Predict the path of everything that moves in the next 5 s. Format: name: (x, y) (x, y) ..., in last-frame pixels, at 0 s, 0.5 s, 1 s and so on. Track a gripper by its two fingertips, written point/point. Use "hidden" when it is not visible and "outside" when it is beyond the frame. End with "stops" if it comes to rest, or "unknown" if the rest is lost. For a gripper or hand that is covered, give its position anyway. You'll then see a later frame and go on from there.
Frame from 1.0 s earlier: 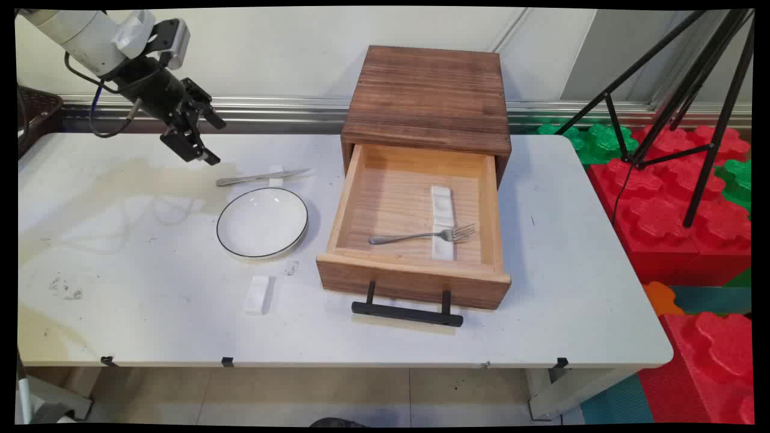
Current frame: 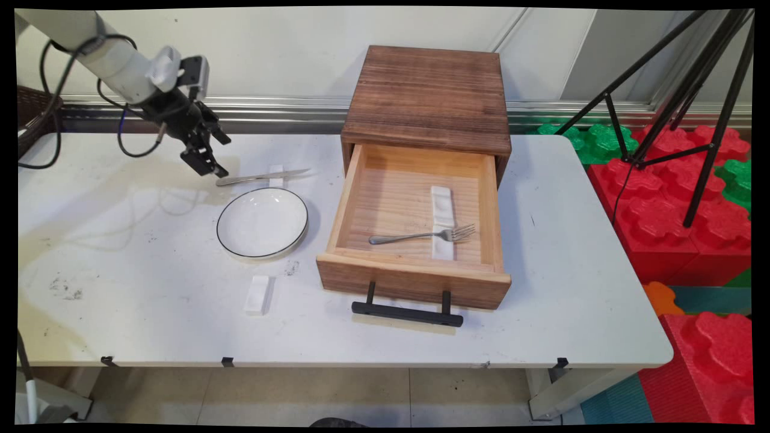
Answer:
silver table knife: (263, 177) (263, 177) (263, 177) (263, 177) (263, 175) (261, 169) (259, 164) (255, 155) (258, 142) (275, 132) (300, 130)
black robot gripper: (224, 174)/(227, 141) (238, 182)/(241, 151) (249, 187)/(252, 157) (254, 186)/(257, 165) (255, 181)/(258, 171) (253, 175)/(256, 167) (251, 170)/(254, 162) (248, 162)/(250, 153) (250, 149)/(253, 141) (264, 142)/(267, 132) (289, 140)/(293, 130)

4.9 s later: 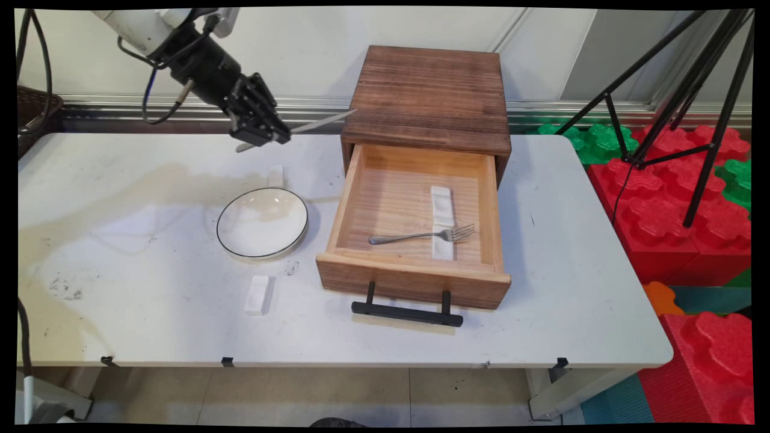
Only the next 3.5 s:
silver table knife: (296, 130) (330, 134) (377, 146) (405, 156) (421, 174) (425, 186) (426, 193) (427, 197)
black robot gripper: (285, 140)/(289, 130) (317, 144)/(321, 134) (361, 156)/(366, 147) (391, 166)/(395, 156) (408, 184)/(411, 174) (412, 195)/(415, 186) (414, 201)/(418, 193) (416, 206)/(419, 196)

